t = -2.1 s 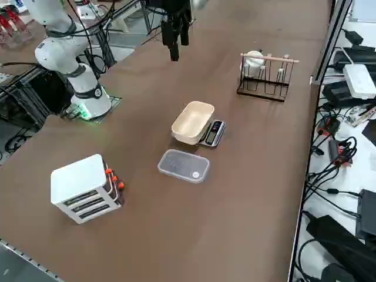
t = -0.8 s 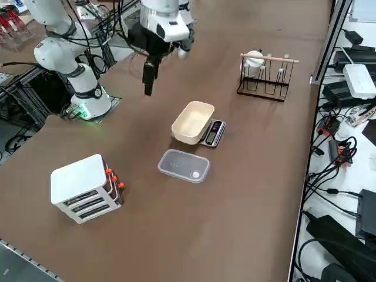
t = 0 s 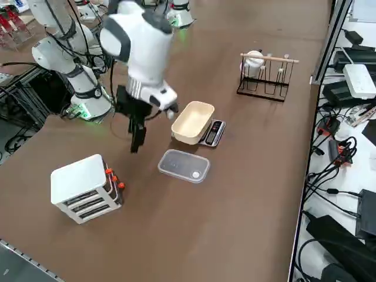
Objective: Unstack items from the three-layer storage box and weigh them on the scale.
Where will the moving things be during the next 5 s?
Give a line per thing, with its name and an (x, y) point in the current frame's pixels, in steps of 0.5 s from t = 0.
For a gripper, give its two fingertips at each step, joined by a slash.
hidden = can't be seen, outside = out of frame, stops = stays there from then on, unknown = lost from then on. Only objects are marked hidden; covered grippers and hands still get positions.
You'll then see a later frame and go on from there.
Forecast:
top translucent drawer with orange knob: (87, 180) (87, 180) (87, 180) (87, 180) (87, 180) (87, 180) (87, 180) (91, 178) (96, 176) (106, 171) (123, 164)
brown toy chicken wing: hidden hidden hidden hidden hidden hidden hidden hidden hidden (108, 176) (124, 168)
gripper: (134, 150)/(131, 131) (124, 168)/(121, 150) (116, 175)/(113, 161) (112, 176)/(109, 164) (111, 178)/(109, 167) (110, 177)/(109, 169) (110, 175)/(109, 171) (110, 174)/(109, 171) (110, 174)/(110, 171) (133, 164)/(132, 161) (149, 157)/(148, 155)

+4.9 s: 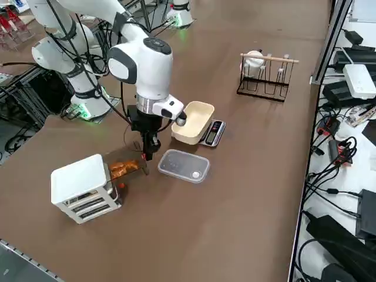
brown toy chicken wing: (123, 168) (124, 168) (125, 168) (125, 168) (125, 168) (125, 168) (125, 168) (124, 168) (129, 158) (143, 136) (158, 124)
gripper: (148, 158)/(147, 155) (151, 158)/(149, 153) (148, 150)/(142, 134) (133, 149)/(130, 136) (129, 164)/(126, 151) (129, 171)/(127, 157) (133, 173)/(130, 160) (132, 173)/(130, 163) (127, 163)/(126, 156) (142, 140)/(141, 133) (173, 116)/(174, 109)

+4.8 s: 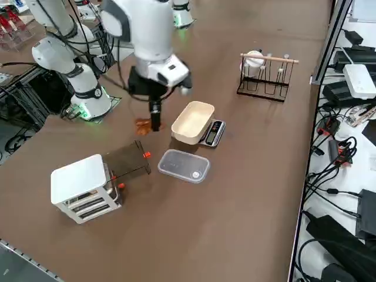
top translucent drawer with orange knob: (125, 163) (125, 163) (125, 163) (125, 163) (125, 163) (125, 163) (120, 165) (111, 169) (103, 173) (96, 176) (89, 179)
brown toy chicken wing: (149, 126) (166, 122) (183, 119) (192, 119) (192, 122) (192, 126) stops
gripper: (156, 129)/(155, 121) (185, 115)/(186, 109) (193, 118)/(193, 112) (196, 121)/(197, 105) (179, 121)/(179, 111) (158, 132)/(158, 132) (147, 148)/(147, 148) (137, 156)/(136, 156) (124, 162)/(124, 162) (113, 166)/(113, 165) (108, 165)/(108, 165)

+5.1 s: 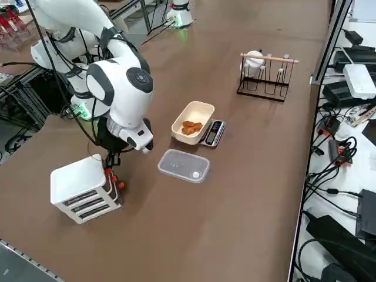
middle translucent drawer with orange knob: (93, 187) (93, 187) (93, 187) (93, 187) (93, 187) (93, 187) (93, 187) (93, 187) (94, 187) (105, 182) (115, 177)
gripper: (108, 165)/(108, 164) (127, 158)/(127, 149) (131, 164)/(130, 153) (126, 181)/(124, 171) (117, 184)/(115, 173) (115, 185)/(114, 175) (115, 183)/(115, 179) (115, 182)/(115, 180) (116, 182)/(116, 179) (125, 178)/(125, 175) (140, 170)/(139, 168)

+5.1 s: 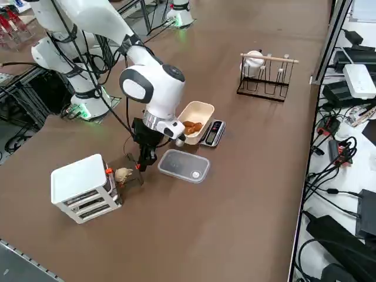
garlic bulb: (122, 175) (124, 174) (125, 174) (126, 173) (127, 173) (128, 172) stops
gripper: (141, 169)/(141, 167) (143, 169)/(143, 166) (144, 168)/(144, 166) (146, 167)/(145, 165) (148, 166)/(147, 164) (153, 168)/(150, 158) (149, 160)/(145, 142) (123, 174)/(122, 155) (123, 176)/(123, 157) (128, 178)/(127, 160) (128, 182)/(128, 164)

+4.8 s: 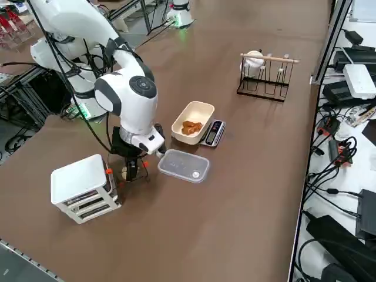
middle translucent drawer with orange knob: (125, 173) (125, 173) (125, 173) (125, 173) (125, 173) (125, 173) (125, 173) (125, 173) (125, 173) (121, 174) (114, 178)
garlic bulb: (129, 173) (130, 167) (132, 161) (134, 155) (158, 138) (183, 120) (189, 126) (190, 132) stops
gripper: (128, 180)/(128, 162) (129, 183)/(128, 166) (127, 176)/(127, 165) (136, 160)/(136, 149) (173, 126)/(174, 116) (188, 121)/(189, 112) (187, 125)/(191, 110) (174, 125)/(178, 109) (160, 142)/(159, 135) (151, 153)/(151, 153) (139, 161)/(139, 161)

